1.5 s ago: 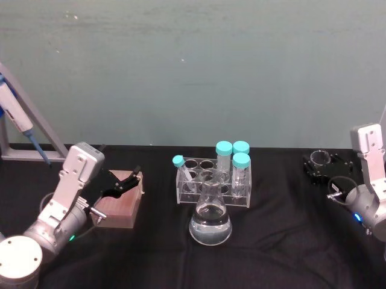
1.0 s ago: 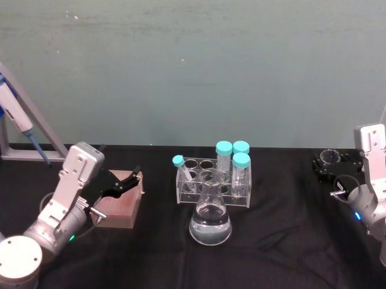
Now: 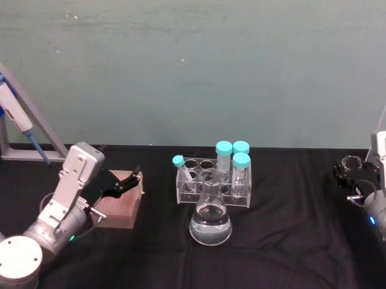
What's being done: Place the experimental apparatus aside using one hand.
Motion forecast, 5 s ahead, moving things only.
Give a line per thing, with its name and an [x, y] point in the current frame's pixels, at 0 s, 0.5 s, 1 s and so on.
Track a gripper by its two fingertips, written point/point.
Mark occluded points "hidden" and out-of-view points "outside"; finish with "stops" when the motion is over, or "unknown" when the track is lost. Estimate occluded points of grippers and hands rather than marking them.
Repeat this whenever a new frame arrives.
robot's right gripper: [339, 163]/[356, 161] [344, 164]/[360, 161] [340, 164]/[357, 161] [340, 163]/[357, 160] [340, 163]/[356, 161] [341, 163]/[357, 161] [334, 164]/[364, 160] [332, 165]/[366, 159] [329, 157]/[364, 148] [311, 153]/[345, 139] [283, 167]/[312, 146]

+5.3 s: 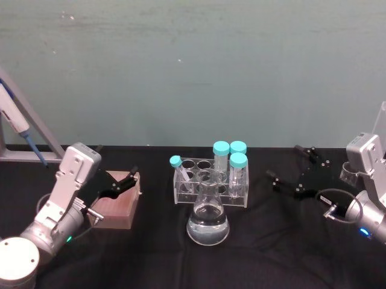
robot's right gripper: [274, 173]/[301, 149] [259, 185]/[281, 159] [247, 191]/[266, 162] [238, 196]/[254, 166] [229, 197]/[244, 167] [220, 200]/[233, 170] [211, 201]/[224, 170] [204, 200]/[218, 170] [199, 201]/[212, 171] stops

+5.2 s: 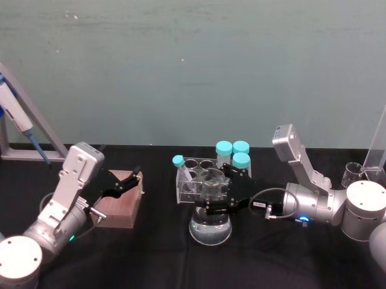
conical glass flask with clear liquid: [210, 213] [210, 213] [211, 212] [213, 213] [220, 211] [237, 208] [256, 205] [281, 200] [307, 194] [327, 191] [341, 188]
robot's right gripper: [197, 200]/[210, 171] [198, 196]/[208, 174] [200, 192]/[206, 178] [202, 194]/[208, 179] [208, 191]/[215, 177] [224, 187]/[231, 174] [245, 185]/[253, 171] [273, 177]/[283, 165] [300, 169]/[314, 160] [323, 166]/[339, 159] [336, 161]/[353, 157]

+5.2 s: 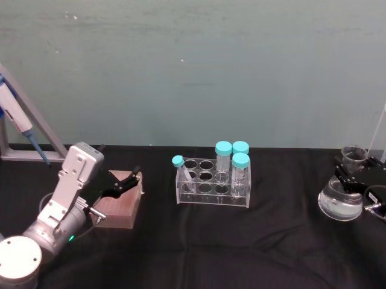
conical glass flask with clear liquid: [344, 187] [353, 187] [356, 186] [355, 186] [354, 185] [353, 184] [353, 184] [354, 185] [356, 185] stops
robot's right gripper: [339, 161]/[356, 156] [347, 161]/[364, 157] [352, 160]/[370, 155] [353, 159]/[370, 155] [352, 159]/[368, 155] [350, 159]/[367, 155] [350, 160]/[367, 155] [348, 161]/[368, 156] [340, 163]/[376, 154] [343, 160]/[379, 151] [345, 149]/[384, 138]

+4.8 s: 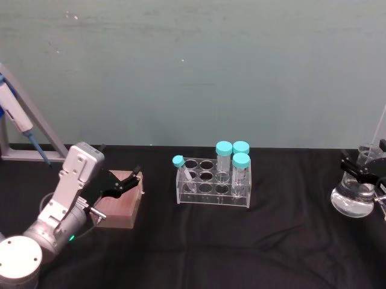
robot's right gripper: [344, 154]/[382, 144] [339, 141]/[379, 126] [320, 153]/[357, 134] [317, 191]/[351, 168] [322, 201]/[357, 180] stops

